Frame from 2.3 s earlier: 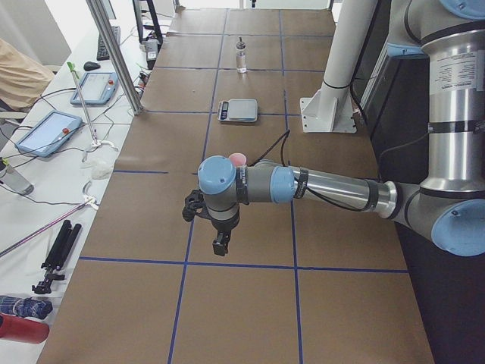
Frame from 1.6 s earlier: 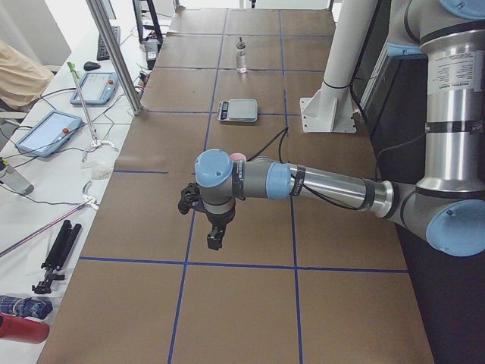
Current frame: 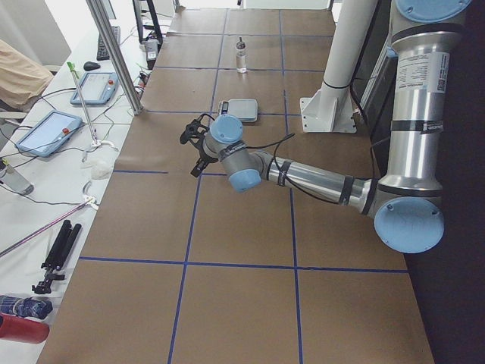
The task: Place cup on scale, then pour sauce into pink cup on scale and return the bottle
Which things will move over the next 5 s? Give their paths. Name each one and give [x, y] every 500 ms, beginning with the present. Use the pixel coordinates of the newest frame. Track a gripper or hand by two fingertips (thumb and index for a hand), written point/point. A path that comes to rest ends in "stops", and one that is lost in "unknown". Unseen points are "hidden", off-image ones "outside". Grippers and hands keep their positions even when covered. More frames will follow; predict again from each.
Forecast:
pink cup: hidden hidden [238, 165] [239, 165] [237, 141] [235, 115] [235, 103] [236, 100] stops
robot's left gripper: [196, 172]/[210, 154] [221, 172]/[226, 155] [235, 176]/[237, 164] [239, 173]/[240, 167] [239, 156]/[239, 156] [234, 116]/[234, 116] [234, 101]/[234, 101] [236, 101]/[236, 101] [236, 106]/[237, 100] [228, 107]/[235, 96] [210, 131]/[222, 121]

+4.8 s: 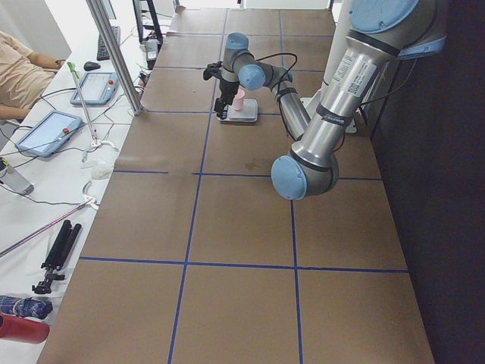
robot's left gripper: [218, 118]/[229, 107] [187, 168]/[203, 156] [179, 238]/[197, 217] [194, 258]/[210, 234] [200, 264]/[214, 238] [204, 266]/[218, 240] [203, 265]/[217, 239] [203, 264]/[217, 239] [203, 264]/[217, 239] [204, 265]/[218, 240] [208, 269]/[221, 243]
robot's right gripper: [240, 4]/outside [241, 9]/[240, 6] [246, 23]/[246, 19] [255, 28]/[253, 24] [253, 41]/[251, 35] [250, 53]/[247, 46] [246, 60]/[244, 52] [244, 65]/[242, 56] [242, 64]/[241, 57] [239, 61]/[238, 55] [237, 60]/[235, 54]

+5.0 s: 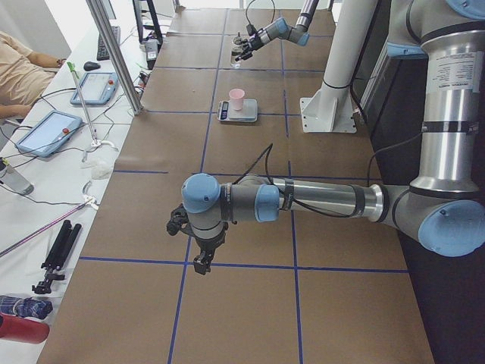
clear glass sauce bottle: [236, 53] [233, 55] [231, 57] [229, 59] [229, 61] [229, 63] [227, 68] stops
robot's right gripper: [237, 60]/[235, 54] [234, 67]/[232, 59] [231, 67]/[229, 58] [229, 71]/[227, 59] [228, 72]/[227, 60] [228, 72]/[226, 60] [226, 74]/[225, 63] [225, 79]/[223, 67] [225, 77]/[224, 66] [224, 74]/[223, 64] [223, 72]/[222, 62]

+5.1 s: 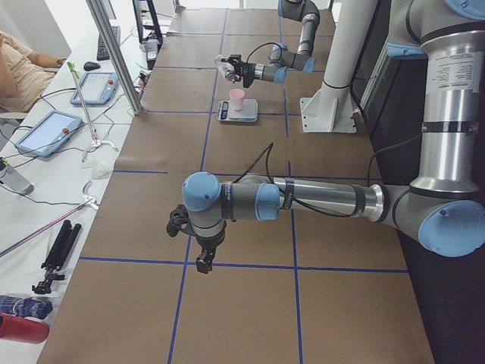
clear glass sauce bottle: [227, 70] [227, 69] [227, 69] [227, 69] [227, 68] [227, 67] [228, 66] [228, 65] [230, 61] [232, 58] [234, 54]
robot's right gripper: [223, 72]/[222, 61] [223, 70]/[222, 60] [223, 70]/[222, 60] [223, 70]/[222, 60] [223, 69]/[222, 60] [223, 69]/[222, 60] [223, 69]/[222, 60] [224, 67]/[223, 57] [227, 64]/[225, 51] [230, 62]/[229, 50] [232, 62]/[232, 54]

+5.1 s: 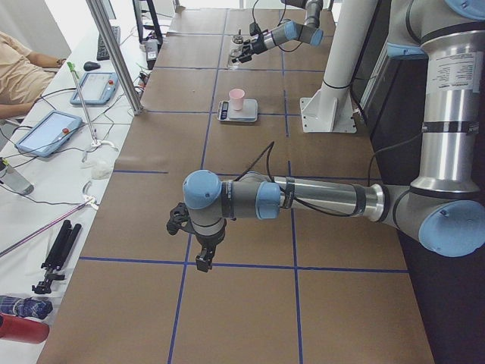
clear glass sauce bottle: [235, 53] [237, 55] [240, 57] [241, 58] stops
robot's right gripper: [233, 62]/[233, 55] [235, 64]/[236, 57] [238, 65]/[239, 58] [241, 65]/[243, 59] stops

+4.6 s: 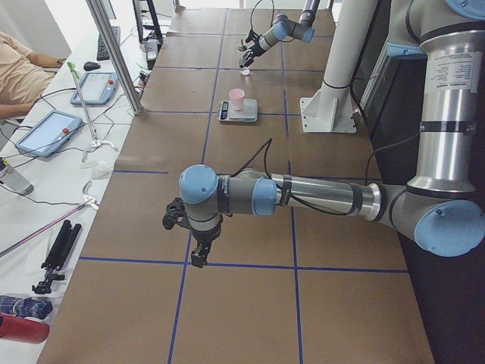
human hand on the right: [64, 61]/[67, 62] [64, 61]/[67, 62] [64, 61]/[67, 62] [64, 61]/[67, 62] [64, 61]/[67, 62] [54, 58]/[56, 58] [32, 52]/[30, 50] [12, 46]/[8, 42] [5, 38]/[3, 33] stops
robot's right gripper: [242, 67]/[245, 57] [242, 67]/[245, 57] [243, 65]/[246, 56] [249, 67]/[251, 58] [253, 58]/[255, 49] [251, 51]/[252, 40] [242, 32]/[241, 21] [246, 10]/[243, 1] [253, 1]/outside [255, 3]/outside [255, 4]/outside

